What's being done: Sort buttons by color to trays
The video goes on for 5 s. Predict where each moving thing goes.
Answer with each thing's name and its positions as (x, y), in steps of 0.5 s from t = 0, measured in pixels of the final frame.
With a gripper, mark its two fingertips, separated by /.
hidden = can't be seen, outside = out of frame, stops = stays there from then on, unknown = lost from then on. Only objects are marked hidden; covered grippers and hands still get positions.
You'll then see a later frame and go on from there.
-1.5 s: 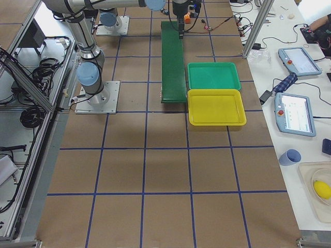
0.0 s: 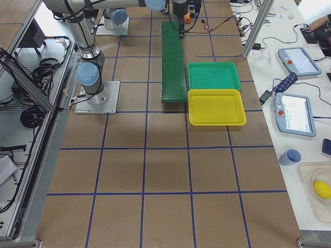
robot's left gripper: (172, 6)/(165, 9) (170, 8)/(164, 11) (168, 10)/(162, 13) (167, 12)/(162, 13) (168, 8)/(165, 9) (175, 3)/(173, 4) (174, 8)/(174, 11) (174, 19)/(174, 22) (175, 22)/(175, 25) (174, 24)/(174, 26) (171, 24)/(172, 28)

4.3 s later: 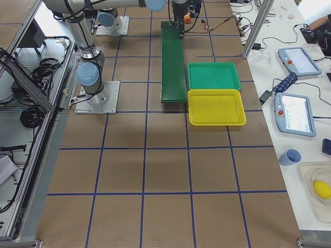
green push button: (172, 24) (172, 26) (171, 29) (171, 30) (171, 31) (171, 33) (171, 34) (171, 36) (171, 37) (171, 39) (172, 41)
robot's left gripper: (175, 23)/(175, 26) (172, 25)/(173, 28) (173, 19)/(174, 24) (185, 12)/(182, 17) (190, 10)/(183, 14) (190, 11)/(182, 13) (190, 15)/(181, 16) (190, 19)/(181, 19) (190, 19)/(185, 19) (188, 13)/(184, 15) (185, 14)/(180, 16)

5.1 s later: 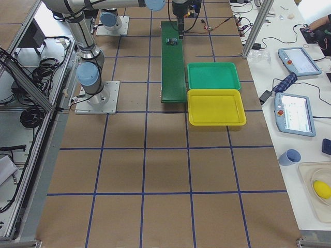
green push button: (172, 41) (172, 43) (172, 45) (172, 46) (172, 48) (172, 50) (172, 52) (172, 53) (172, 55) (172, 57) (172, 59)
orange cylinder with white print: hidden hidden (172, 24) (172, 28) (172, 29) (172, 30) (172, 32) (172, 33) (172, 35) (172, 37) (172, 38)
robot's left gripper: (183, 15)/(179, 17) (175, 23)/(169, 24) (174, 25)/(168, 25) (174, 27)/(168, 28) (180, 20)/(171, 21) (184, 8)/(177, 12) (184, 4)/(182, 9) (181, 4)/(181, 9) (182, 6)/(183, 10) (182, 7)/(182, 12) (181, 9)/(181, 12)

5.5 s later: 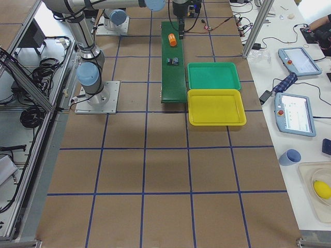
green push button: (173, 61) (173, 63) (173, 65) (173, 68) (173, 70) (173, 72) (173, 75) (173, 77) (183, 78) (199, 78) (203, 80)
orange cylinder with white print: (172, 40) (172, 42) hidden hidden hidden hidden (173, 52) (173, 54) (173, 56) (173, 58) (173, 60)
plain orange cylinder: hidden hidden hidden hidden hidden hidden (171, 29) (172, 32) (172, 34) (172, 36) (172, 38)
robot's left gripper: (181, 7)/(181, 10) (181, 6)/(180, 8) (179, 13)/(176, 14) (179, 17)/(174, 18) (178, 25)/(173, 26) (175, 28)/(169, 28) (173, 30)/(167, 31) (177, 26)/(166, 28) (182, 18)/(171, 22) (186, 11)/(178, 16) (189, 8)/(184, 13)
robot's right gripper: (180, 29)/(181, 39) (180, 28)/(181, 39) (176, 36)/(177, 46) (172, 52)/(172, 62) (172, 62)/(172, 72) (175, 65)/(176, 75) (175, 69)/(175, 79) (175, 75)/(175, 80) (185, 72)/(185, 76) (205, 73)/(205, 78) (206, 73)/(207, 81)

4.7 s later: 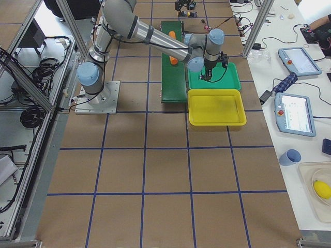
orange cylinder with white print: (173, 58) (173, 60) (173, 62) (173, 64) (173, 66) (173, 68) (173, 70) (174, 72) (174, 75) (174, 77) (174, 79)
plain orange cylinder: (172, 37) (172, 39) (172, 41) (172, 43) (172, 44) (172, 46) (172, 48) (173, 50) (173, 52) (173, 54) (173, 56)
robot's left gripper: (187, 10)/(179, 15) (191, 7)/(186, 12) (189, 8)/(187, 14) (185, 9)/(184, 14) (182, 12)/(182, 16) (181, 13)/(181, 15) (181, 10)/(181, 12) (178, 7)/(177, 9) (172, 12)/(169, 13) (175, 18)/(171, 20) (177, 24)/(173, 25)
robot's right gripper: (206, 75)/(207, 80) (206, 69)/(206, 79) (198, 53)/(198, 64) (180, 33)/(180, 44) (175, 29)/(176, 40) stops

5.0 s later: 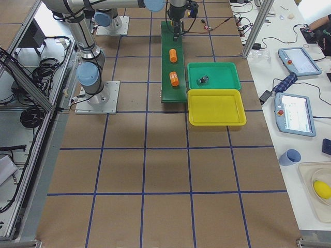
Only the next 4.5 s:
orange cylinder with white print: (174, 79) (174, 81) (174, 83) (174, 86) (174, 88) (175, 90) (175, 93) (175, 96) (175, 98) (179, 113)
plain orange cylinder: (173, 56) (173, 58) (173, 60) (173, 61) (173, 63) (174, 65) (174, 67) (174, 69) (174, 71) (174, 74)
yellow push button: hidden hidden hidden (174, 34) (174, 35) (174, 37) (174, 39) (174, 41) (174, 42) (174, 44)
robot's left gripper: (177, 23)/(173, 24) (177, 27)/(172, 27) (177, 28)/(169, 29) (184, 20)/(173, 23) (200, 5)/(191, 10) (200, 7)/(196, 12) (194, 9)/(193, 14) (191, 12)/(190, 17) (192, 14)/(192, 16) (188, 12)/(187, 14)

